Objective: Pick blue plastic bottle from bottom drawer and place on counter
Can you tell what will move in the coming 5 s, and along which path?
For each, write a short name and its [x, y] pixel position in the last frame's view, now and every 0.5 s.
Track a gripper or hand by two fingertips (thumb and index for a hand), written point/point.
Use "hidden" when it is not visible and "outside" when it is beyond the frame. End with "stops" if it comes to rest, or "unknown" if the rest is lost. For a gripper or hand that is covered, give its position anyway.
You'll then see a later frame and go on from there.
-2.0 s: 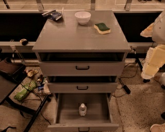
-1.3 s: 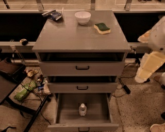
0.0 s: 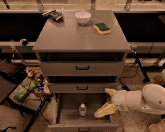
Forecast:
robot gripper: [96, 115]/[105, 90] [93, 114]/[104, 90] [88, 115]/[100, 92] [86, 110]/[99, 87] [86, 110]/[98, 90] [85, 113]/[95, 94] [83, 115]/[92, 96] [82, 120]/[89, 100] [80, 121]/[86, 102] [77, 115]/[81, 104] [76, 112]/[80, 103]
human hand: outside outside outside outside outside [141, 40]/[143, 37] [146, 46]/[147, 43] outside outside outside outside

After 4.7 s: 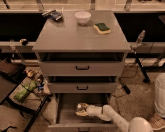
plastic bottle with blue and white label: [81, 110] [81, 110] [90, 108] [100, 100] [107, 84] [105, 64] [104, 49] [99, 37] [87, 28] [78, 26] [69, 26]
robot gripper: [76, 113]/[80, 104] [76, 111]/[80, 103] [85, 108]/[89, 100] [96, 100]/[101, 92] [104, 83]/[109, 76] [102, 62]/[109, 56] [100, 46]/[107, 40] [93, 33]/[102, 28] [80, 23]/[89, 19] [70, 22]/[79, 17] [61, 22]/[70, 17]

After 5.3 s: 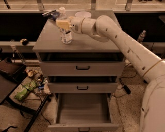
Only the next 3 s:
robot gripper: [56, 23]/[65, 18] [56, 23]/[65, 18] [56, 23]/[65, 18] [54, 25]/[66, 18] [54, 28]/[70, 18] [61, 31]/[80, 17] [81, 35]/[101, 18]

